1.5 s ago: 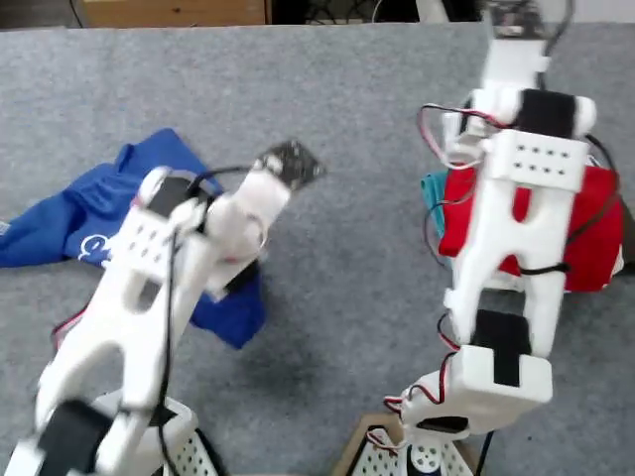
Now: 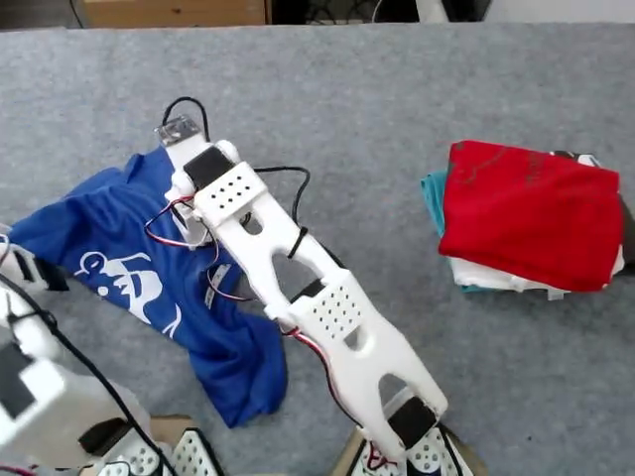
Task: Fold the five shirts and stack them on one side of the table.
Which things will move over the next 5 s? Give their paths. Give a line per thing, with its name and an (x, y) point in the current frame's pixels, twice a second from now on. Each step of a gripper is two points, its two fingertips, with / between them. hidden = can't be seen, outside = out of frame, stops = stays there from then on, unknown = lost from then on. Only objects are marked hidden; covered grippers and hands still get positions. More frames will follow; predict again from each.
blue printed T-shirt: (161, 271) (162, 271) (163, 271) (165, 271) (149, 283) (133, 296) (140, 290) (205, 266) (250, 280) (252, 292) (247, 293)
left gripper: (68, 289)/(48, 260) (69, 269)/(54, 252) (70, 250)/(61, 244) (71, 231)/(67, 236) outside outside outside (59, 293)/(54, 296) (108, 303)/(101, 305) (112, 320)/(105, 323) (105, 322)/(98, 325)
right gripper: (211, 244)/(228, 234) (250, 253)/(264, 245) (288, 261)/(299, 255) (326, 270)/(334, 266) (267, 282)/(276, 276) (208, 293)/(218, 287) (189, 274)/(199, 269) (259, 227)/(269, 224) (327, 259)/(341, 254) (323, 252)/(342, 245) (291, 222)/(314, 213)

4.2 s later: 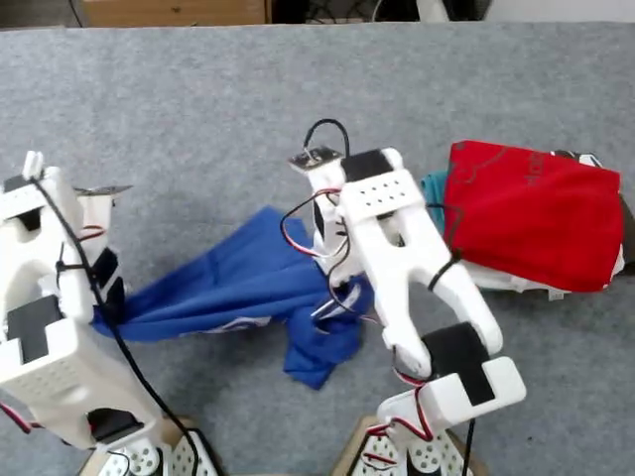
blue printed T-shirt: (254, 294) (250, 292) (244, 293) (241, 295) (241, 295) (241, 295) (241, 291) (246, 269) (270, 228) (281, 231) (282, 245)
left gripper: (117, 321)/(110, 323) (109, 319)/(102, 322) (103, 323)/(96, 326) (99, 325)/(92, 328) (99, 325)/(92, 328) (99, 325)/(92, 328) (101, 318)/(92, 322) (106, 282)/(88, 285) (90, 236)/(73, 232) (118, 187)/(94, 197) (156, 172)/(126, 192)
right gripper: (342, 286)/(358, 280) (310, 229)/(331, 221) (279, 217)/(303, 208) (254, 218)/(279, 207) (242, 235)/(265, 221) (243, 239)/(260, 227) (246, 229)/(254, 224) (267, 178)/(275, 174) (333, 85)/(342, 83) (345, 108)/(354, 107) (336, 151)/(345, 149)

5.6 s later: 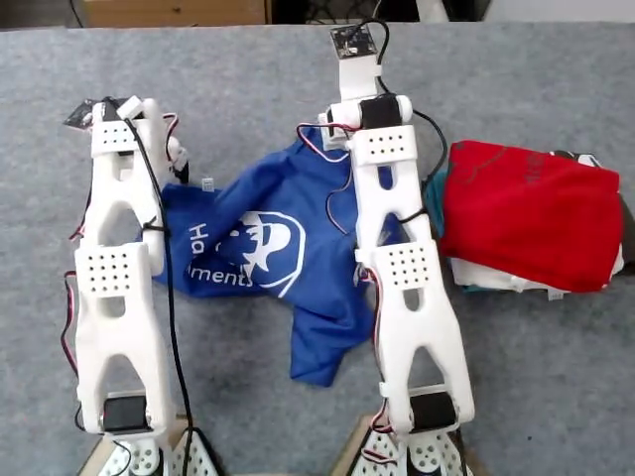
blue printed T-shirt: (282, 245) (282, 245) (282, 244) (284, 237) (283, 159) (279, 159) (263, 233) (213, 154) (227, 173) (229, 208) (224, 214)
left gripper: (186, 183)/(157, 198) (172, 176)/(152, 194) (168, 179)/(160, 183) (157, 160)/(152, 164) (119, 84)/(113, 90) (11, 91)/(4, 99) (6, 180)/(1, 188) (16, 79)/(10, 85) (66, 124)/(60, 129) (77, 203)/(71, 208) (78, 242)/(71, 247)
right gripper: (337, 155)/(346, 153) (337, 155)/(346, 153) (338, 151)/(347, 149) (340, 133)/(349, 132) (393, 14)/(405, 12) (478, 2)/(494, 0) (464, 5)/(482, 3) (337, 5)/(348, 3) (333, 43)/(343, 41) (344, 130)/(353, 128) (337, 181)/(347, 177)

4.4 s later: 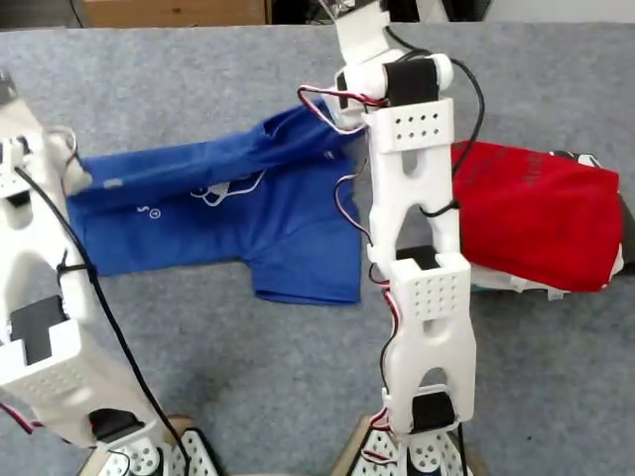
blue printed T-shirt: (230, 206) (224, 214) (223, 215) (221, 215) (220, 215) (220, 215) (220, 215) (220, 215) (220, 215) (223, 211) (218, 210)
left gripper: (77, 193)/(71, 198) (77, 242)/(71, 246) (80, 243)/(69, 250) (82, 245)/(66, 254) (84, 246)/(57, 260) (49, 208)/(28, 224) (105, 215)/(95, 220) (105, 215)/(95, 220) (104, 215)/(95, 220) (100, 213)/(90, 218) (89, 211)/(80, 216)
right gripper: (345, 119)/(354, 117) (337, 173)/(346, 170) (337, 213)/(350, 207) (337, 253)/(354, 245) (337, 285)/(361, 274) (333, 250)/(357, 240) (316, 287)/(335, 276) (314, 287)/(325, 280) (324, 211)/(335, 207) (347, 175)/(357, 174) (342, 163)/(352, 162)

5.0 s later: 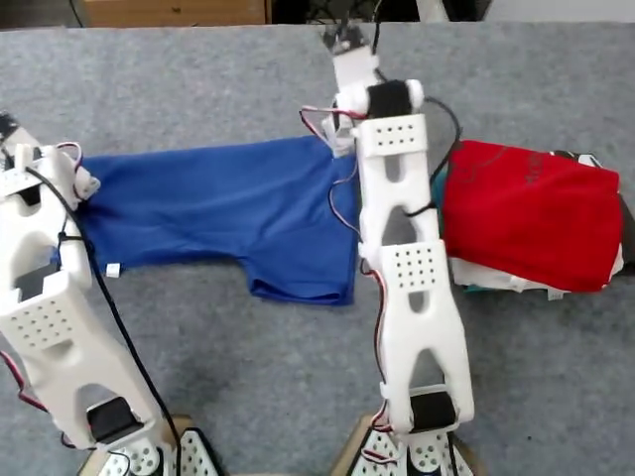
right gripper: (342, 163)/(352, 162) (335, 171)/(346, 165) (327, 220)/(335, 207) (318, 270)/(324, 250) (316, 301)/(319, 278) (313, 300)/(316, 282) (312, 288)/(314, 280) (304, 238)/(306, 230) (300, 204)/(305, 195) (300, 180)/(308, 169) (298, 177)/(314, 159)

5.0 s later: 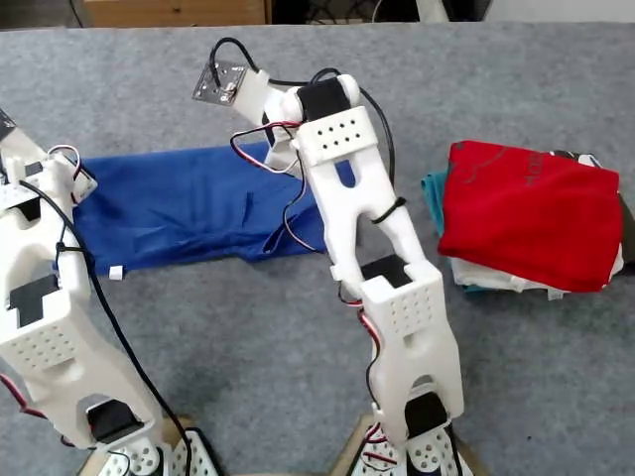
left gripper: (81, 210)/(72, 216) (81, 210)/(72, 216) (81, 210)/(72, 216) (81, 210)/(72, 216) (81, 210)/(72, 216) (81, 210)/(72, 216) (82, 208)/(69, 216) (83, 201)/(59, 217) (85, 195)/(50, 218) (91, 219)/(62, 230) (80, 224)/(71, 229)
right gripper: (298, 177)/(314, 159) (308, 218)/(322, 198) (288, 241)/(296, 221) (273, 209)/(280, 198) (275, 190)/(284, 179) (307, 174)/(318, 164) (342, 181)/(351, 174) (348, 170)/(357, 164) (354, 159)/(364, 153) stops

